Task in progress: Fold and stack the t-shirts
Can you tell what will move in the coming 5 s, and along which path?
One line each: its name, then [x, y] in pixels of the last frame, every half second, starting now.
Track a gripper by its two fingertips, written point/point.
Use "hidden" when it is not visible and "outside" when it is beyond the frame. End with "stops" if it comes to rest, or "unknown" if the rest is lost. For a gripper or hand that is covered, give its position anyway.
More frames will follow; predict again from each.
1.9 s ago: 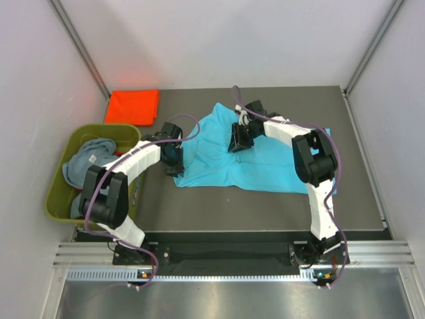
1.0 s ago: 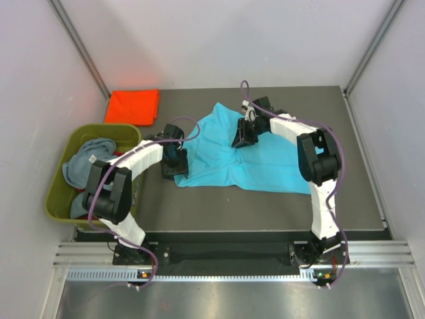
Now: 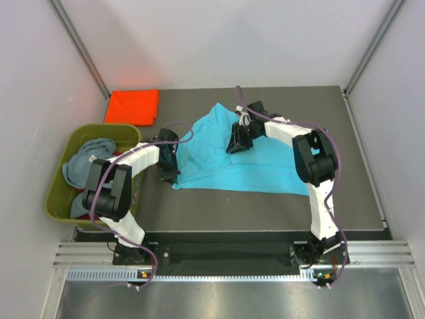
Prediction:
robot's right gripper: [227, 152]/[230, 153] [227, 149]/[229, 150] [232, 149]/[232, 149] [209, 129]/[214, 128] [193, 141]/[198, 139] [192, 143]/[196, 142] [193, 145]/[197, 143] [195, 144]/[195, 144] [199, 140]/[199, 140] [200, 136]/[200, 136] [203, 136]/[206, 134]

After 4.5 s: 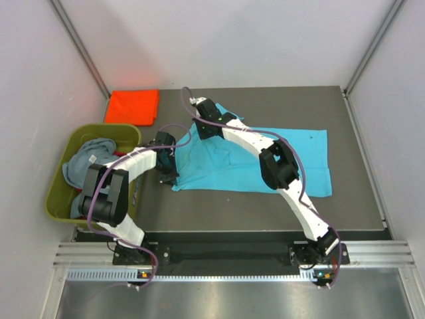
robot's left gripper: [175, 184]/[175, 184] [171, 181]/[174, 180] [167, 178]/[174, 176] [176, 167]/[183, 166] [196, 126]/[203, 124] [200, 115]/[207, 111] [205, 109]/[212, 107] [209, 109]/[215, 107] stops
robot's right gripper: [200, 136]/[200, 136] [203, 136]/[207, 134] [222, 136]/[228, 134] [262, 143]/[270, 144] [317, 135]/[324, 139] [323, 127]/[329, 131] [322, 127]/[329, 131] [322, 128]/[329, 132] [323, 133]/[329, 136] [324, 129]/[330, 133] [323, 130]/[328, 132]

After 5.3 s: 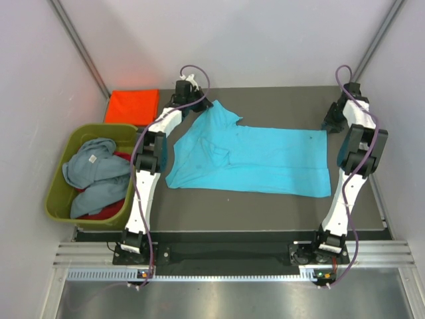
turquoise t-shirt: [246, 156] [246, 156] [246, 155] [246, 155] [246, 156] [246, 157] [247, 162] [247, 165] stops
robot's left gripper: [212, 105]/[212, 105] [212, 105]/[212, 105] [212, 102]/[212, 102] [210, 100]/[210, 100] [208, 108]/[208, 108] [202, 113]/[202, 113] [197, 124]/[197, 124] [193, 137]/[193, 137] [190, 143]/[190, 143] [191, 149]/[191, 149] [190, 156]/[190, 156]
robot's right gripper: [323, 130]/[329, 132] [322, 132]/[328, 134] [323, 132]/[324, 132] [323, 135]/[323, 135] [328, 132]/[328, 132] [330, 141]/[330, 141] [334, 145]/[334, 145] [332, 149]/[332, 149] [332, 154]/[332, 154] stops

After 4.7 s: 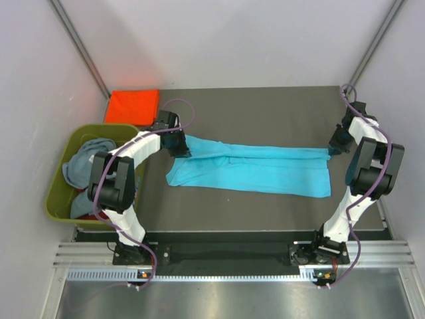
robot's left gripper: [190, 156]/[190, 156] [190, 157]/[190, 157] [186, 158]/[191, 156] [186, 149]/[194, 147] [184, 157]/[193, 154] [181, 158]/[191, 154] [184, 162]/[191, 158] [188, 160]/[188, 160] [189, 157]/[189, 157] [193, 175]/[193, 175] [187, 181]/[194, 178]
robot's right gripper: [332, 155]/[332, 155] [331, 157]/[331, 157] [325, 146]/[331, 149] [243, 139]/[249, 141] [225, 142]/[230, 145] [222, 144]/[226, 147] [218, 142]/[222, 145] [217, 143]/[218, 144] [220, 148]/[220, 148] [222, 159]/[222, 159] [227, 171]/[227, 171]

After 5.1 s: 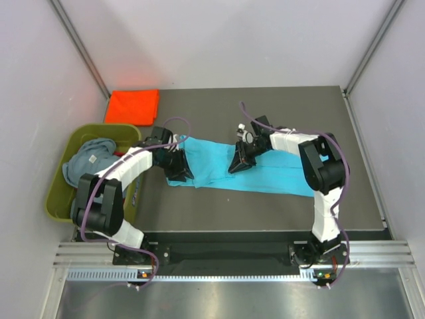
robot's left gripper: [187, 180]/[193, 178] [189, 160]/[199, 155] [195, 140]/[201, 134] [193, 145]/[199, 138] [183, 139]/[191, 135] [185, 157]/[191, 153] [188, 150]/[188, 150] [186, 146]/[186, 146] [183, 148]/[183, 148] [181, 148]/[181, 148] [174, 145]/[183, 141]
robot's right gripper: [229, 172]/[230, 172] [244, 157]/[246, 159] [300, 148]/[303, 151] [314, 154]/[316, 156] [315, 157]/[320, 162] [316, 157]/[321, 162] [316, 166]/[318, 168] [319, 176]/[319, 176] [319, 176]/[319, 176] [319, 176]/[319, 176] [320, 170]/[323, 174]

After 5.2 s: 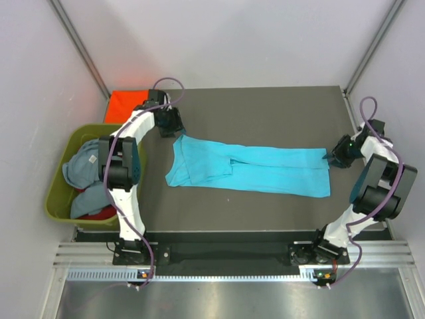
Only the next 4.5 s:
robot's left gripper: [175, 136]/[185, 132] [181, 139]/[185, 137] [184, 138]/[184, 138] [184, 138]/[184, 138] [183, 137]/[183, 137] [180, 136]/[185, 133] [178, 139]/[186, 136] [200, 156]/[207, 154] [196, 162]/[203, 161] [194, 159]/[201, 157]
robot's right gripper: [325, 159]/[329, 164] [326, 150]/[332, 155] [324, 147]/[330, 151] [322, 149]/[325, 152] [326, 151]/[326, 151] [328, 152]/[329, 154] [337, 148]/[343, 152] [244, 147]/[245, 148] [225, 152]/[226, 153] [227, 160]/[227, 161]

